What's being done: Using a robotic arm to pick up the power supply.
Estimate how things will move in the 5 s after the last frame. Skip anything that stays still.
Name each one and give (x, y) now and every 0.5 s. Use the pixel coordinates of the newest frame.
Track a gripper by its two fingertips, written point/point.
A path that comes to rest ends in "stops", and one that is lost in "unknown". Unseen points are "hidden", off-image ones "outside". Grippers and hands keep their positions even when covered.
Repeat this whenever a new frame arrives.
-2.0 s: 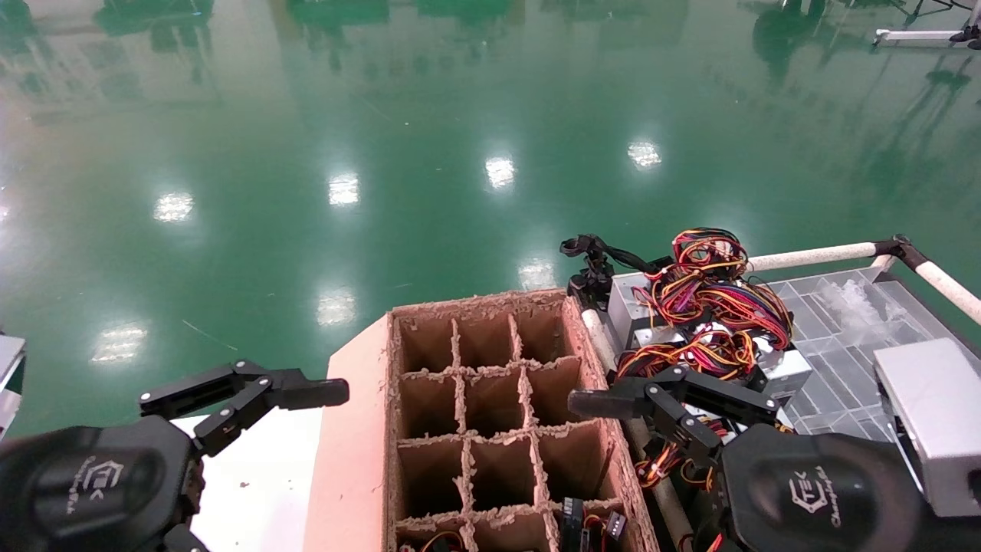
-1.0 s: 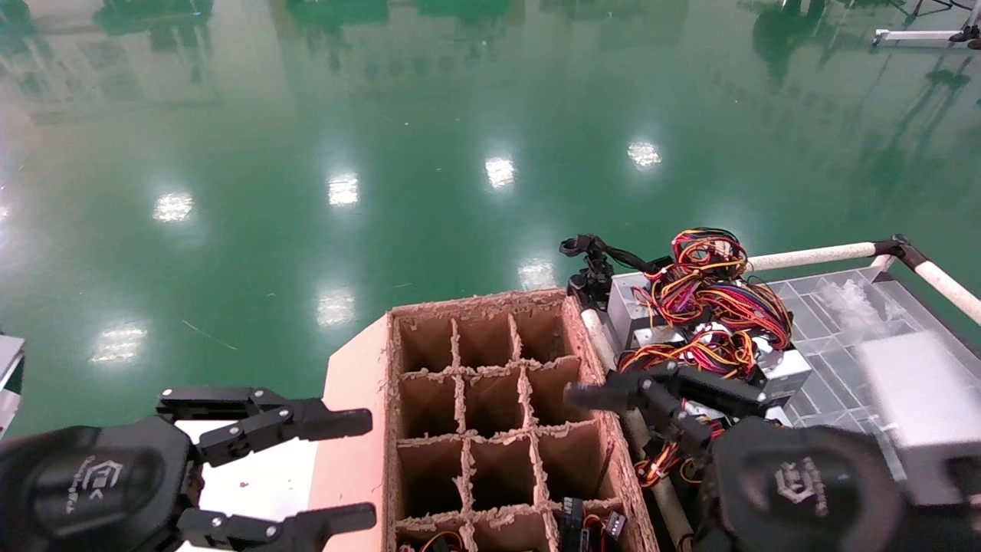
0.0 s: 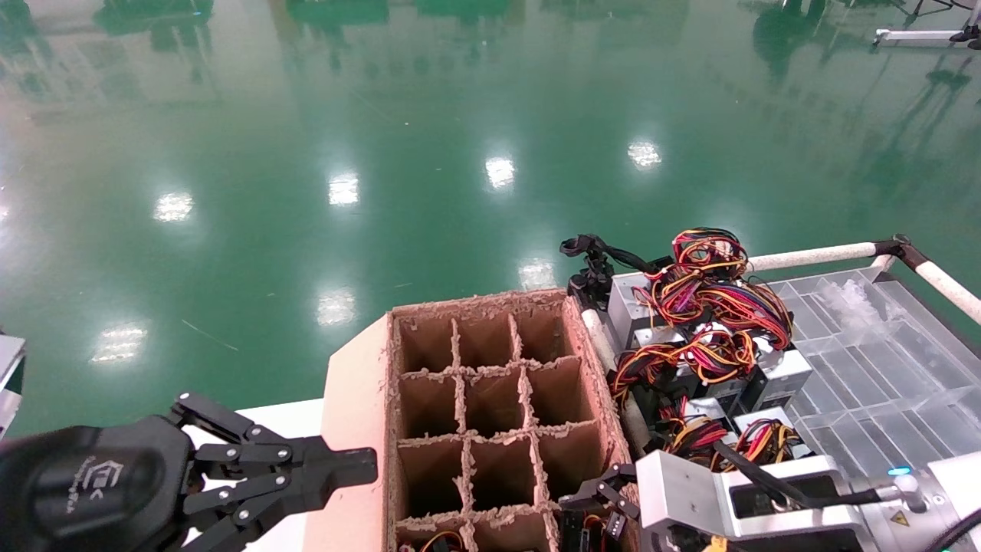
grey power supply with coloured cables: (575, 544) (575, 544) (575, 544) (575, 544) (555, 540) (636, 439) (717, 338) (798, 274) (882, 356) (884, 387) (857, 379)
robot's left gripper: (375, 464)/(375, 455) (375, 464)/(375, 455) (375, 470)/(375, 449) (369, 502)/(368, 423) (353, 542)/(354, 398) outside/(346, 390) stops
robot's right gripper: outside/(574, 525) outside/(586, 538) outside outside (596, 511)/(597, 505) (627, 371)/(628, 365) (739, 192)/(740, 187) (937, 79)/(941, 74) outside outside (952, 265)/(953, 261)

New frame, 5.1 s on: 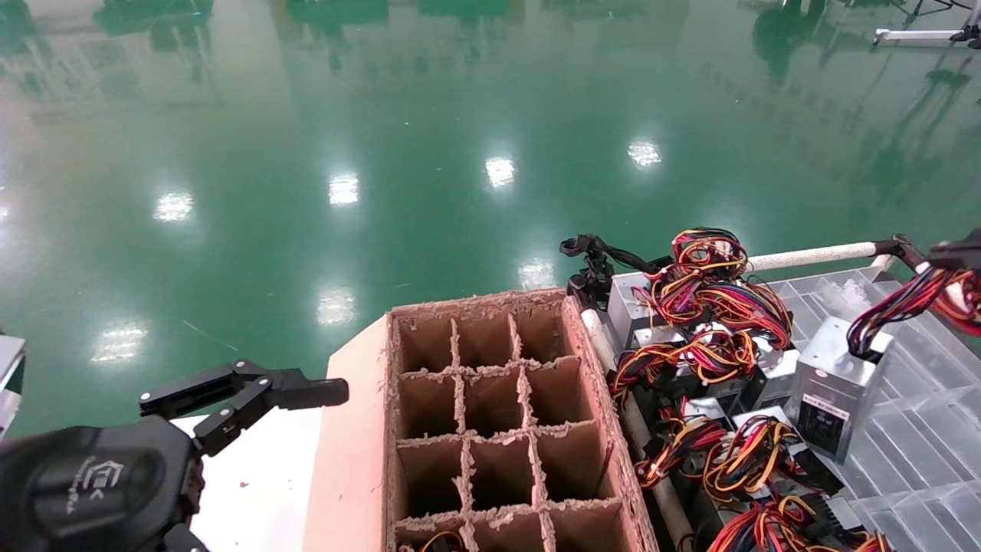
grey power supply with coloured cables: (851, 376) (847, 380) (838, 379) (846, 380) (844, 381) (838, 389) (852, 417) (851, 427) (845, 432) (824, 413) (808, 399)
robot's right gripper: (942, 274)/(943, 269) (899, 297)/(900, 293) (891, 312)/(891, 308) (906, 300)/(906, 296) (910, 305)/(910, 301) (943, 332)/(942, 328) outside outside (943, 377)/(943, 373) (854, 326)/(854, 322) (832, 326)/(832, 322)

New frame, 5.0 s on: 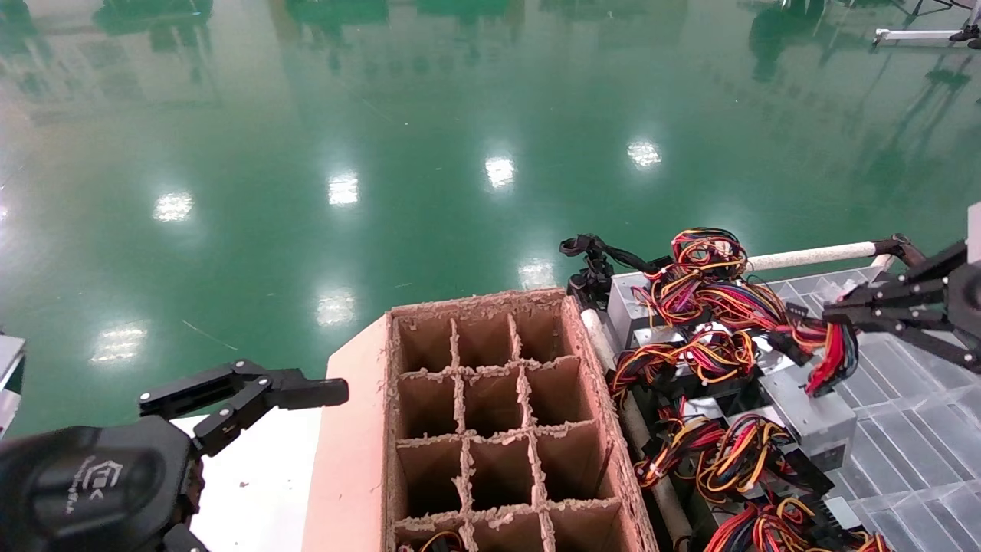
grey power supply with coloured cables: (808, 399) (806, 394) (806, 391) (809, 389) (846, 406) (860, 432) (871, 451) (866, 449) (834, 419) stops
robot's right gripper: (832, 326)/(832, 322) (819, 325)/(821, 322) (833, 289)/(835, 287) (852, 287)/(855, 285) (896, 312)/(899, 311) (914, 339)/(917, 339) (945, 378)/(948, 377) (936, 363)/(938, 362) (909, 361)/(911, 361) (905, 363)/(913, 362) (908, 347)/(933, 342)

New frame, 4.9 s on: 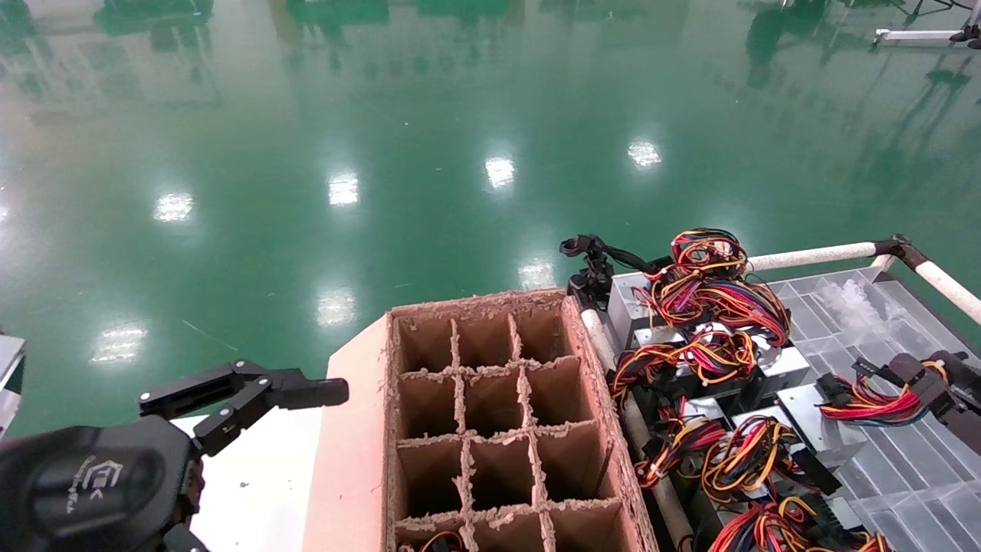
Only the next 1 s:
robot's right gripper: (907, 353)/(928, 349) (895, 343)/(930, 329) (808, 347)/(833, 316)

